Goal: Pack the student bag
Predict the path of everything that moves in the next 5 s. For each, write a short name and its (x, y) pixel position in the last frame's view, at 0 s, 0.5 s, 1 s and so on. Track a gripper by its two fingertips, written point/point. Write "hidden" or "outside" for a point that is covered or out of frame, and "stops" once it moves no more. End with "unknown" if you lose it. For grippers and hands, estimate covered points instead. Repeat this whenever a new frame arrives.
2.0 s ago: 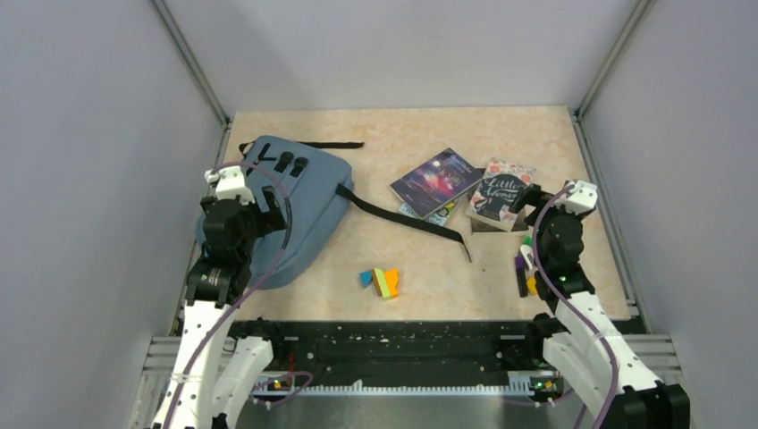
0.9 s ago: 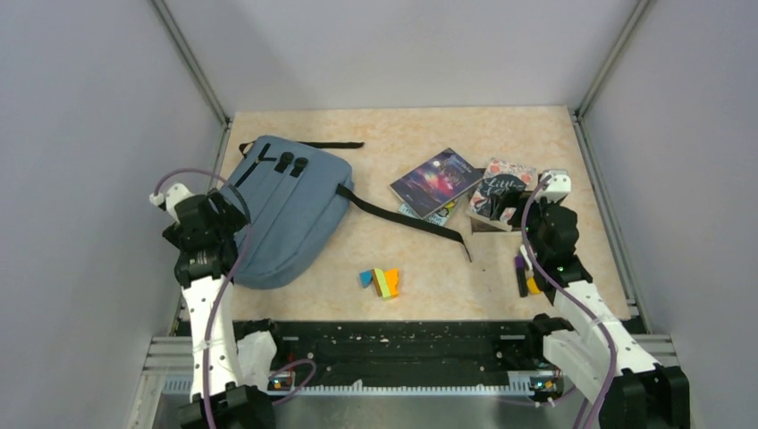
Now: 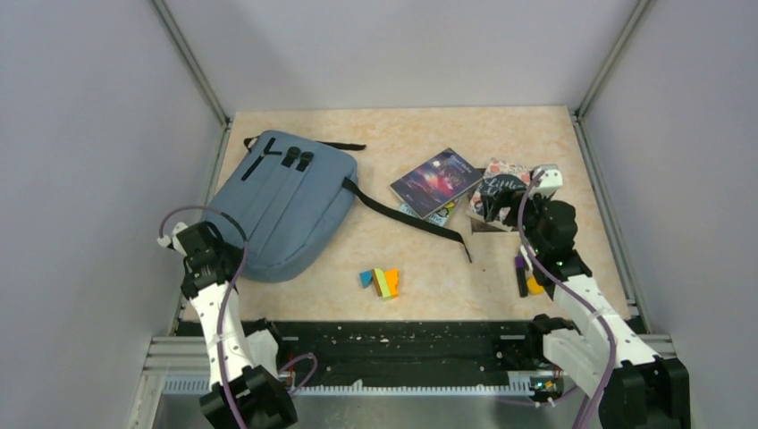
blue backpack: (281, 206) (271, 185) (283, 170) (296, 179) (296, 180) (296, 181) (295, 178) (304, 167) (363, 157) (383, 169) (383, 171)
robot's left gripper: (239, 256)/(240, 254) (221, 198)/(221, 198) (260, 163)/(260, 163) (273, 166)/(273, 166) (270, 165)/(270, 165) (269, 165)/(269, 165) (267, 167)/(267, 167) (242, 166)/(277, 172) (251, 164)/(287, 177) (292, 176)/(319, 188) (297, 188)/(319, 194)
robot's right gripper: (483, 194)/(515, 191) (442, 201)/(469, 187) (359, 226)/(375, 192) (321, 231)/(333, 193) (310, 234)/(325, 195) (313, 233)/(331, 198) (320, 212)/(330, 198) (346, 162)/(347, 161) (414, 143)/(415, 142) (431, 170)/(432, 170) (433, 172)/(434, 171)

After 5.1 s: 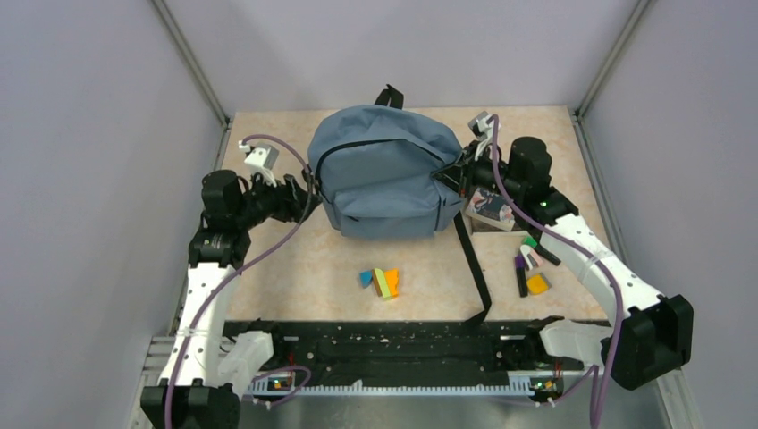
blue backpack: (384, 172) (385, 172) (385, 172) (385, 173) (385, 173) (386, 175) (383, 179) (375, 178) (364, 178) (365, 181) (367, 186)
robot's left gripper: (301, 192)/(321, 198) (311, 195)/(325, 201) (315, 196)/(325, 200) (320, 195)/(328, 198) (321, 195)/(321, 195) (322, 196)/(322, 196) (331, 198)/(331, 198) (327, 190)/(327, 190) (324, 171)/(324, 171) (325, 178)/(325, 178) (328, 185)/(328, 185)
robot's right gripper: (433, 172)/(434, 171) (434, 172)/(435, 172) (434, 173)/(435, 173) (434, 174)/(434, 173) (434, 174)/(434, 174) (435, 173)/(436, 172) (432, 173)/(433, 172) (416, 173)/(417, 173) (408, 170)/(409, 170) (417, 175)/(441, 159) (435, 182)/(462, 157)

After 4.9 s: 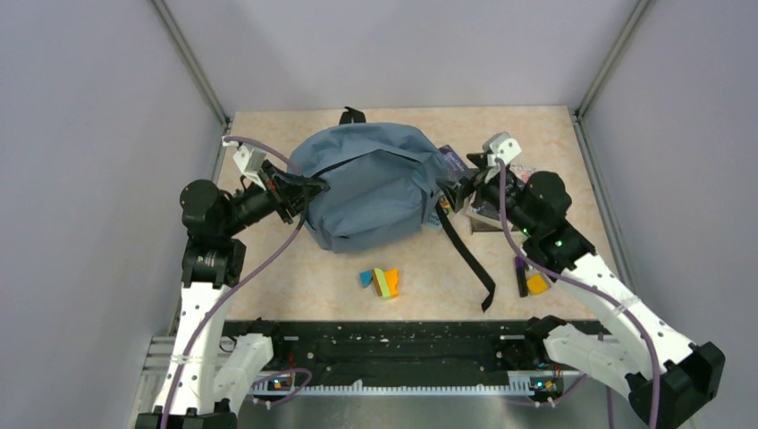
blue backpack: (367, 185) (367, 192) (360, 191) (358, 190) (359, 191) (365, 200) (369, 206) (371, 207) (370, 205) stops
robot's left gripper: (327, 184)/(327, 184) (332, 200)/(332, 200) (316, 212)/(326, 222) (274, 208)/(300, 215) (286, 201)/(309, 208) (308, 212)/(308, 212) (311, 216)/(311, 216) (311, 216)/(311, 216) (310, 215)/(310, 215) (310, 215)/(310, 215) (299, 210)/(299, 210)
robot's right gripper: (437, 178)/(466, 155) (388, 220)/(403, 180) (374, 206)/(391, 170) (375, 205)/(393, 170) (377, 208)/(394, 175) (368, 228)/(380, 194) (329, 252)/(334, 225) (311, 238)/(318, 216) (302, 221)/(309, 208) (303, 210)/(304, 209) (316, 206)/(316, 206)

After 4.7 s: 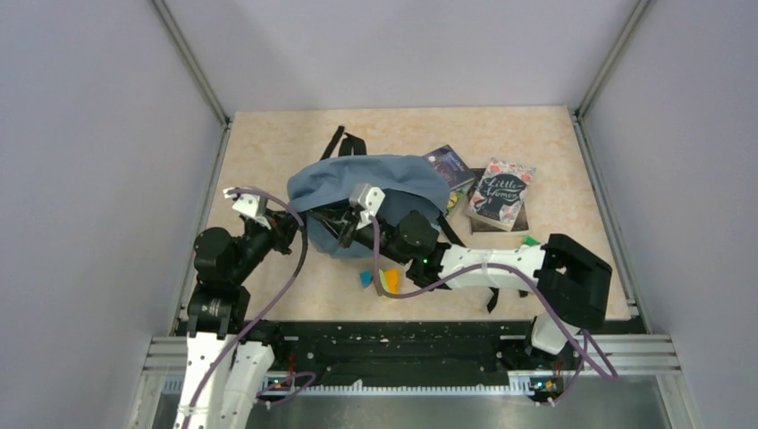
blue backpack: (366, 204) (362, 201) (360, 201) (357, 201) (355, 199) (353, 195) (351, 191) (348, 191) (347, 191) (345, 190) (337, 190)
robot's left gripper: (303, 212)/(303, 212) (296, 209)/(296, 209) (293, 208)/(293, 208) (292, 208)/(292, 208) (290, 208)/(291, 209) (248, 173)/(286, 186) (301, 150)/(331, 168) (366, 160)/(390, 194) (342, 156)/(367, 188) (342, 162)/(343, 164) (328, 158)/(328, 158)
robot's right gripper: (308, 210)/(308, 209) (321, 202)/(322, 201) (356, 193)/(356, 193) (378, 190)/(379, 190) (399, 181)/(400, 181) (386, 173)/(387, 172) (379, 171)/(380, 171) (378, 174)/(379, 173) (377, 177)/(378, 177) (377, 180)/(378, 179) (390, 180)/(390, 179)

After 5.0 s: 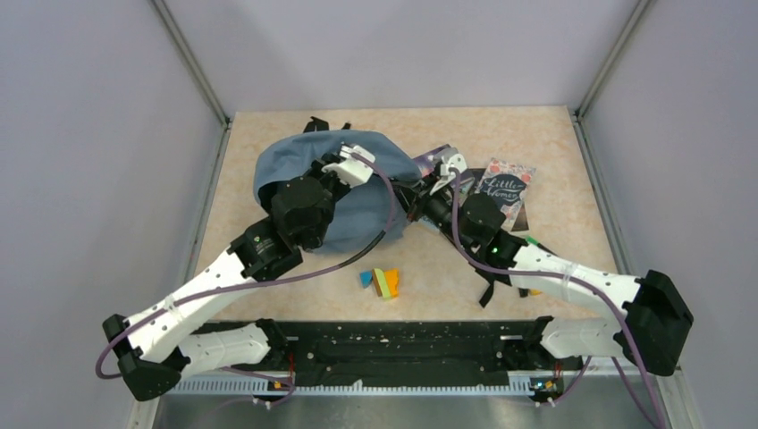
blue backpack: (336, 190) (328, 185) (320, 187) (315, 186) (318, 188) (319, 188) (317, 188) (311, 187) stops
robot's left gripper: (327, 157)/(327, 157) (320, 153)/(320, 153) (314, 154)/(314, 154) (314, 150)/(314, 150) (323, 151)/(323, 151) (328, 154)/(328, 154) (327, 153)/(327, 153) (299, 142)/(299, 142) (301, 141)/(301, 141) (309, 144)/(309, 144) (312, 145)/(312, 145)
robot's right gripper: (390, 180)/(391, 179) (402, 175)/(402, 175) (399, 176)/(399, 175) (409, 177)/(418, 174) (419, 191)/(441, 169) (354, 220)/(367, 185) (325, 195)/(332, 177) (360, 223)/(360, 221) (397, 264)/(409, 231) (376, 233)/(394, 198) (311, 237)/(311, 198)

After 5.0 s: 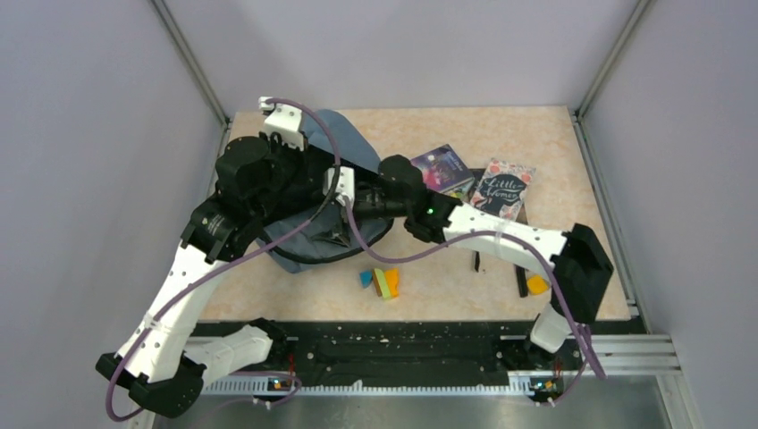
purple galaxy-cover book: (430, 177) (430, 177) (430, 177) (430, 177) (430, 177) (429, 177) (428, 177) (424, 178) (421, 178) (432, 164) (443, 149)
robot's right gripper: (310, 237)/(310, 199) (329, 256)/(329, 255) (340, 255)/(346, 225) (438, 184)/(466, 174) (467, 181)/(492, 187) (449, 137)/(470, 137) (442, 150)/(454, 153) (432, 158)/(436, 161) (433, 159)/(434, 160) (446, 124)/(448, 124) (473, 116)/(476, 113)

